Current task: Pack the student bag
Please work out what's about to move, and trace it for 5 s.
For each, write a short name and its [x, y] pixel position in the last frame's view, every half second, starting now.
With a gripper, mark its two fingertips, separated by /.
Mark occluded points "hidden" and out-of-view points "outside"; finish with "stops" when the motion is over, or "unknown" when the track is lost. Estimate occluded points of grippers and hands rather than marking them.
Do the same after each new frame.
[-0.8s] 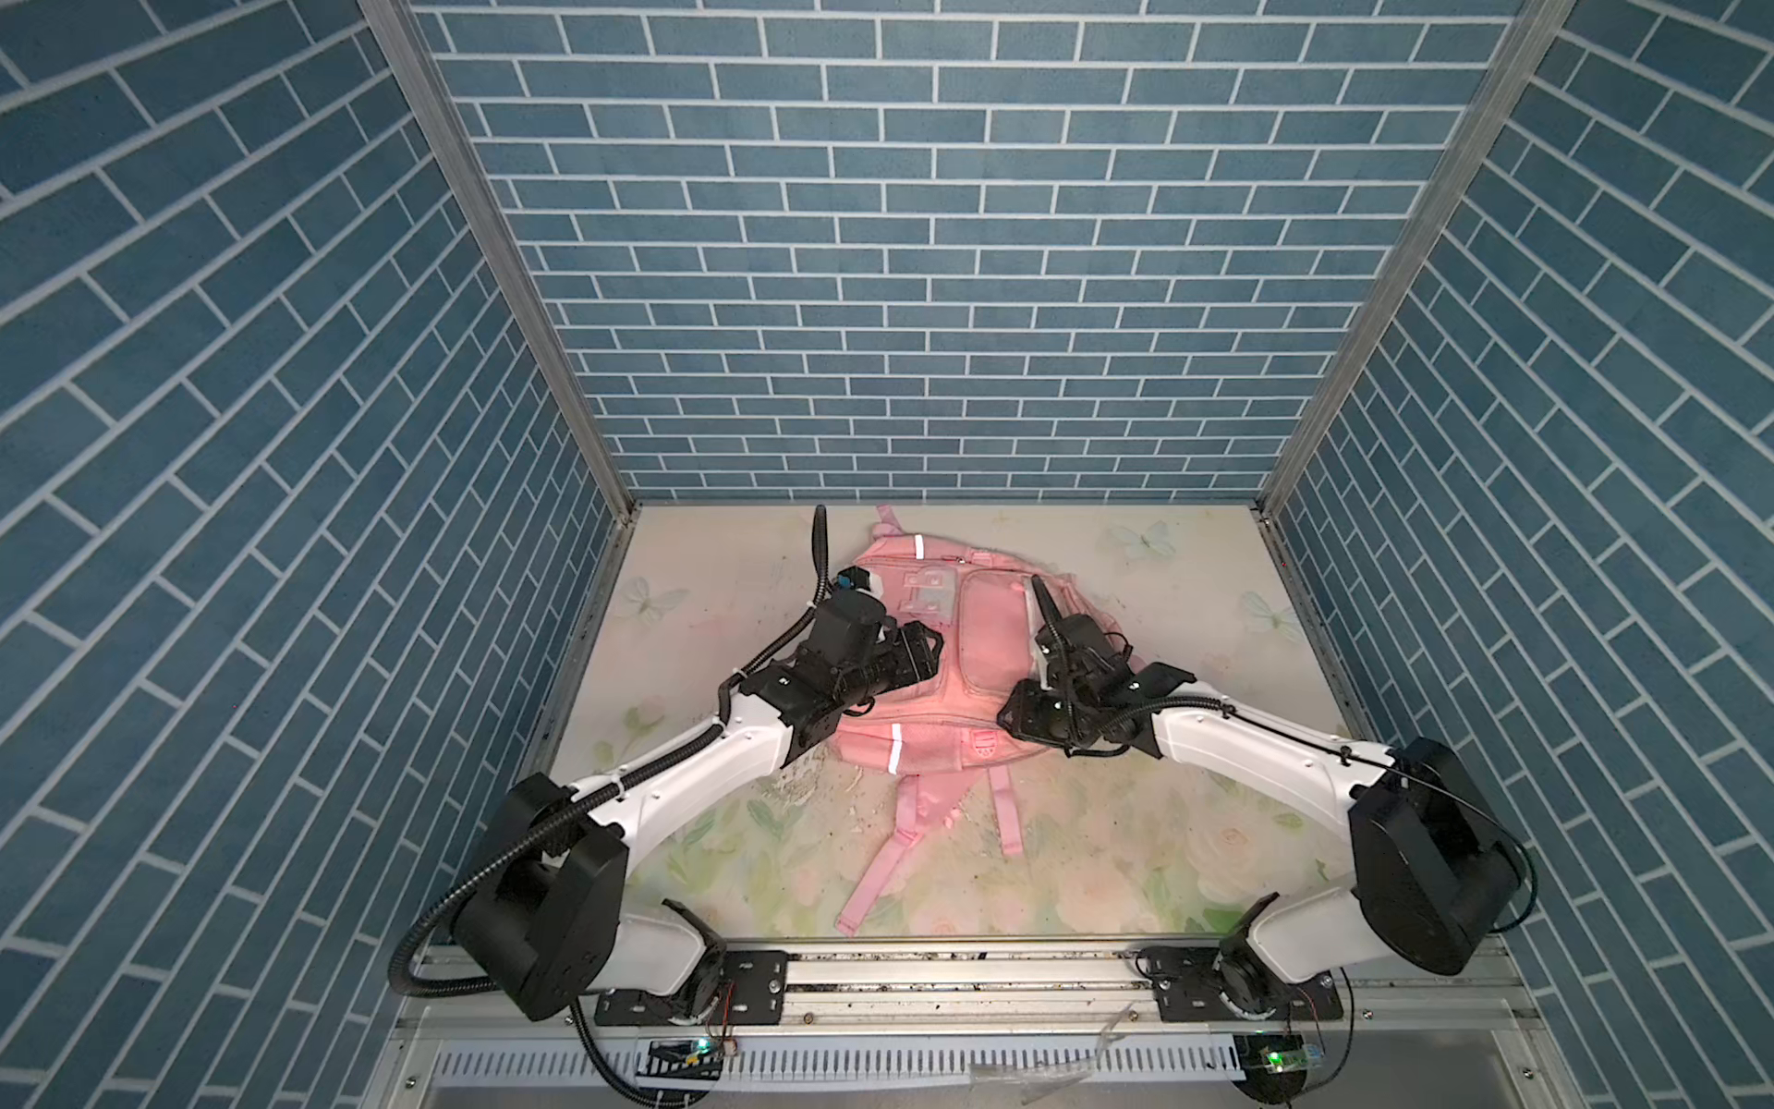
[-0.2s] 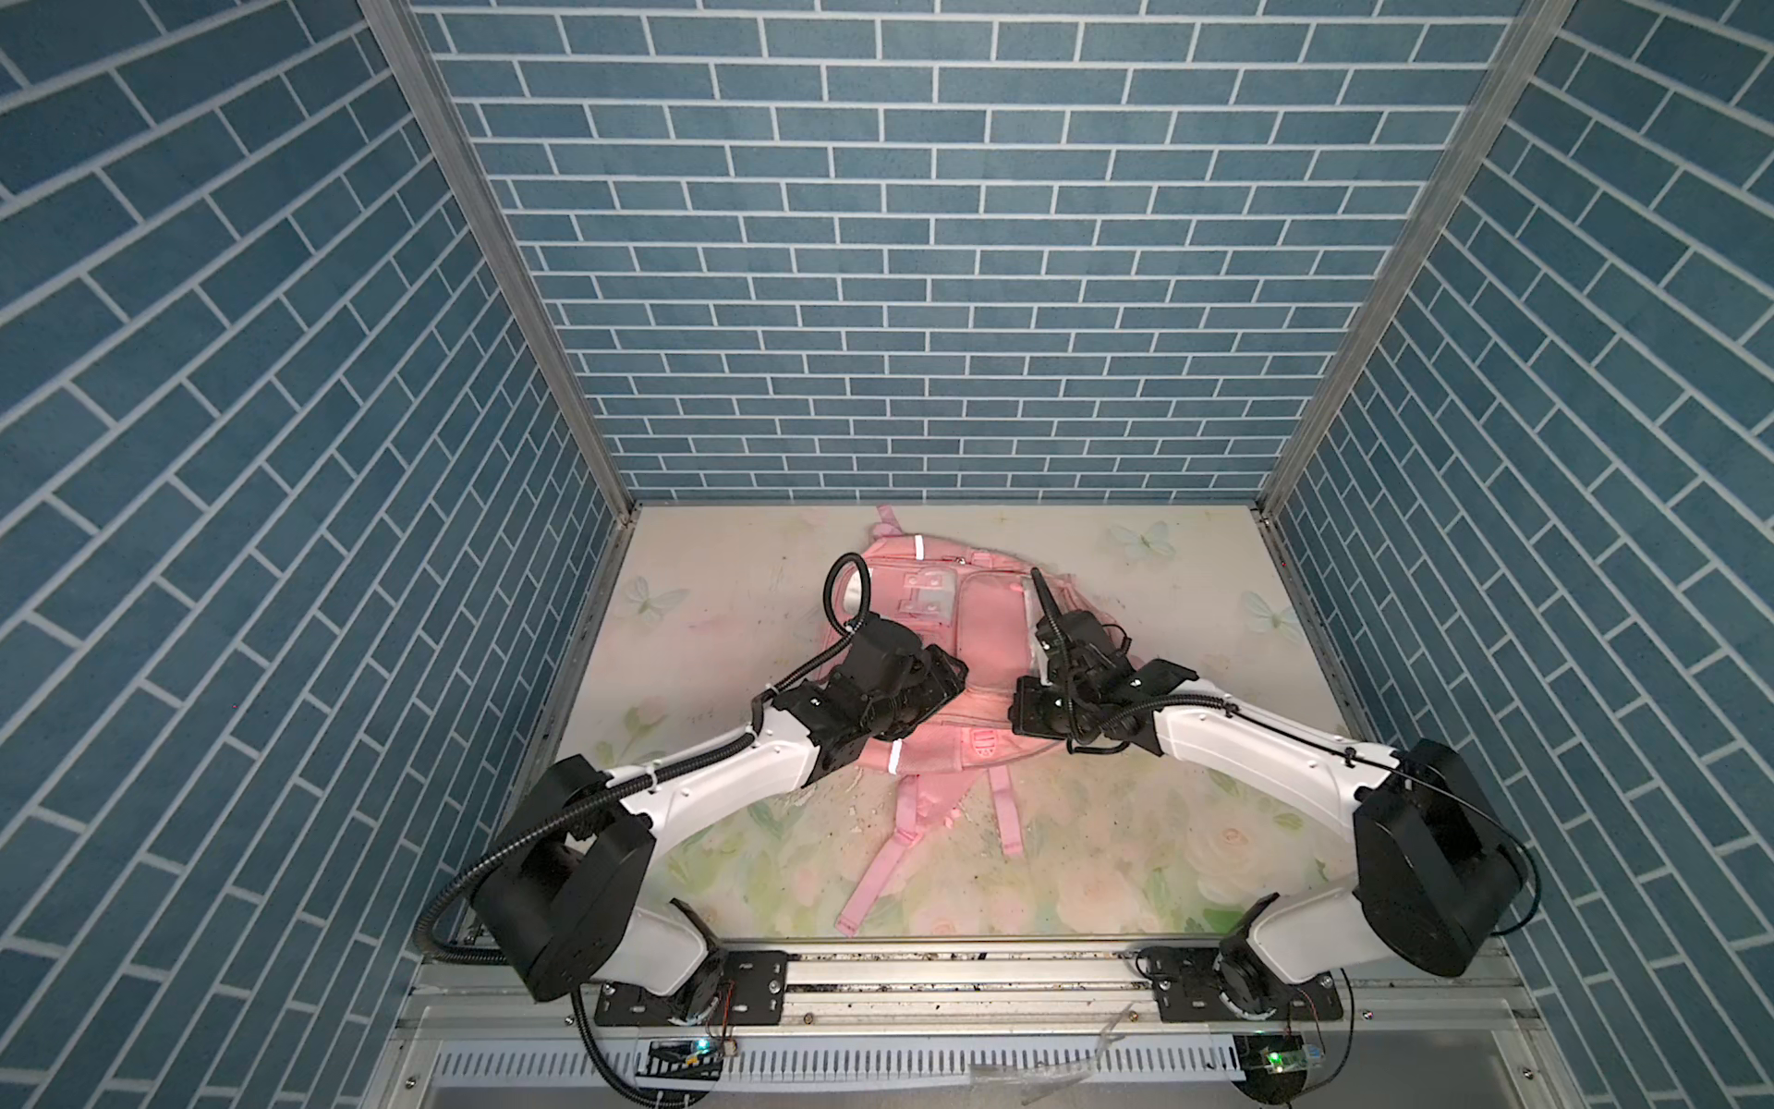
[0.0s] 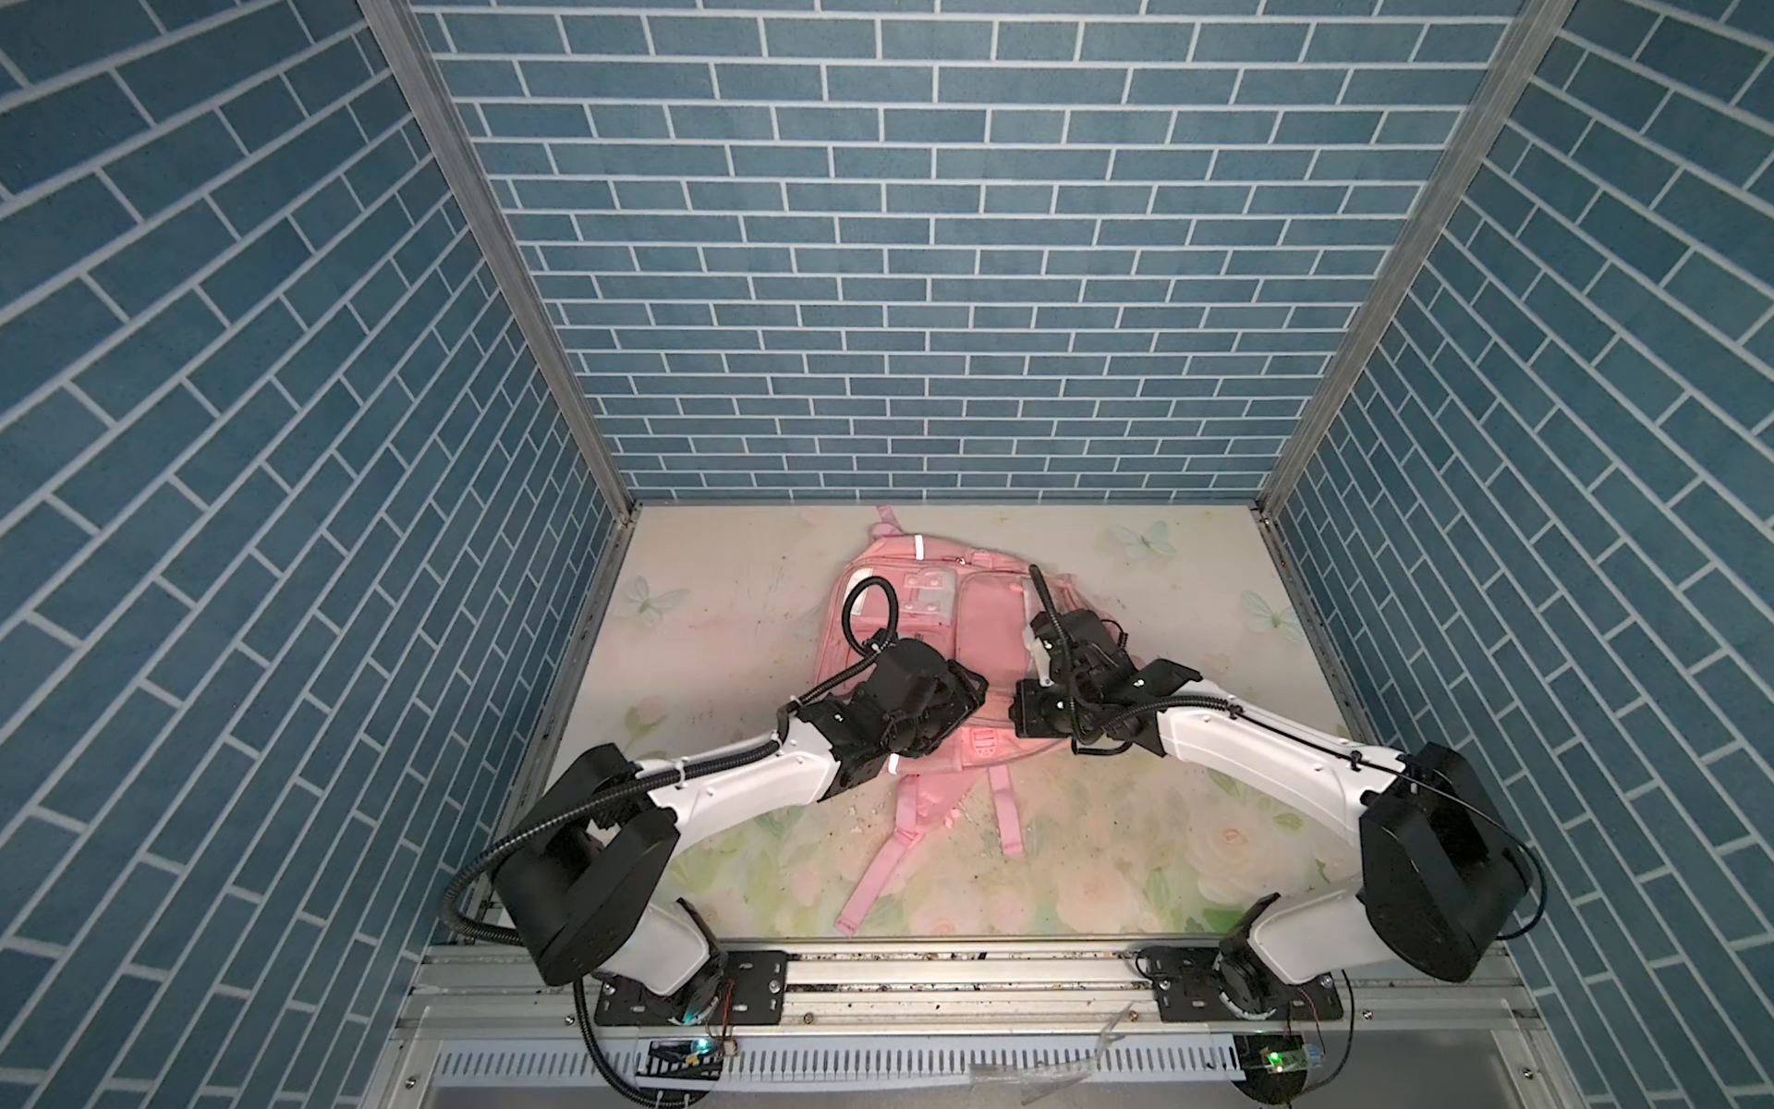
robot's left gripper: [955, 711]/[985, 683] [977, 706]/[995, 682] [982, 690]/[983, 688] [960, 685]/[962, 683] [908, 644]/[911, 642] [887, 701]/[907, 676] [931, 693]/[945, 667] [924, 681]/[926, 678] [867, 649]/[870, 646] [860, 682]/[876, 659] [906, 700]/[921, 675]
robot's right gripper: [1011, 714]/[1015, 714] [1011, 716]/[1014, 716] [1016, 718]/[1019, 718] [1050, 695]/[1053, 694] [991, 698]/[994, 697] [966, 707]/[969, 705] [966, 707]/[969, 706] [995, 697]/[998, 696] [1002, 691]/[1004, 690] [951, 722]/[953, 720] [951, 723]/[953, 721]

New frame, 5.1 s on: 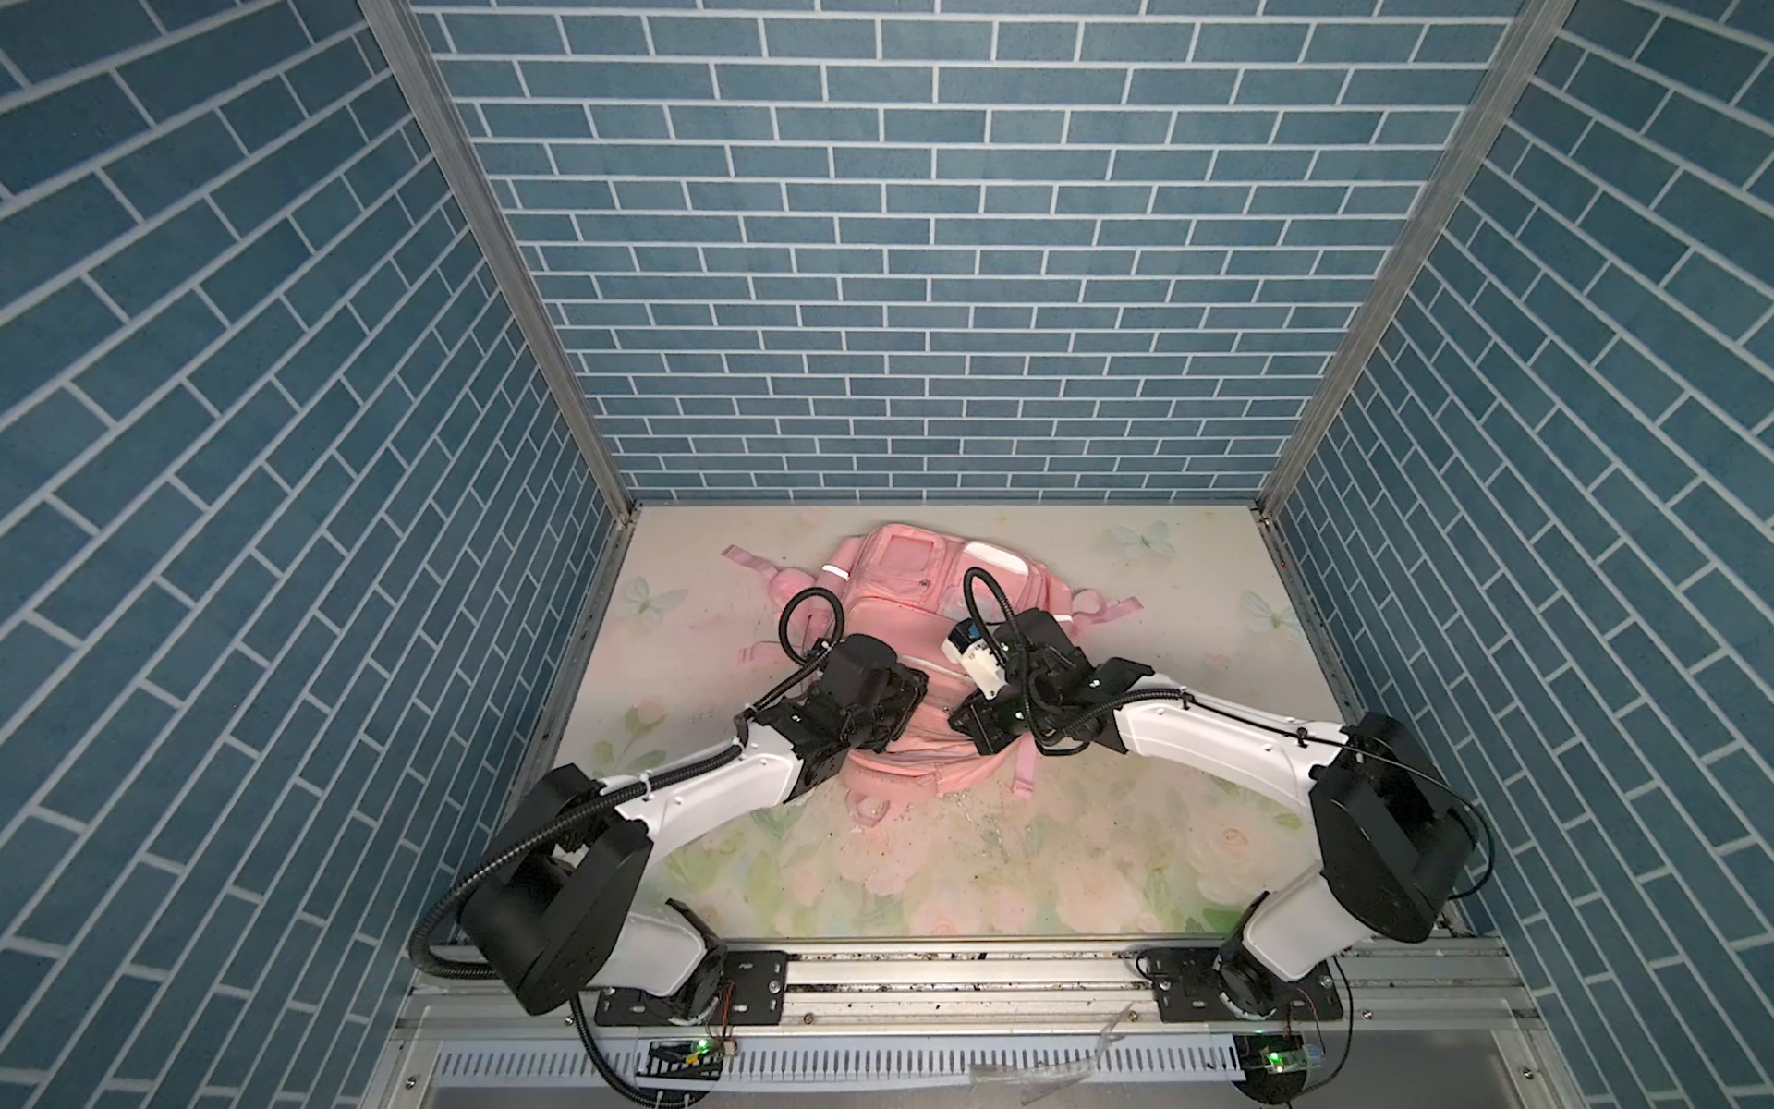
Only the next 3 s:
robot's left gripper: [914, 696]/[925, 677] [916, 689]/[918, 687] [914, 686]/[915, 684] [883, 665]/[906, 644] [705, 656]/[769, 643] [680, 673]/[741, 665] [696, 651]/[756, 649]
robot's right gripper: [951, 723]/[953, 722] [980, 720]/[982, 719] [1010, 696]/[1012, 695] [1041, 667]/[1069, 658] [1193, 661]/[1262, 673] [1186, 662]/[1253, 673] [1179, 652]/[1247, 660]

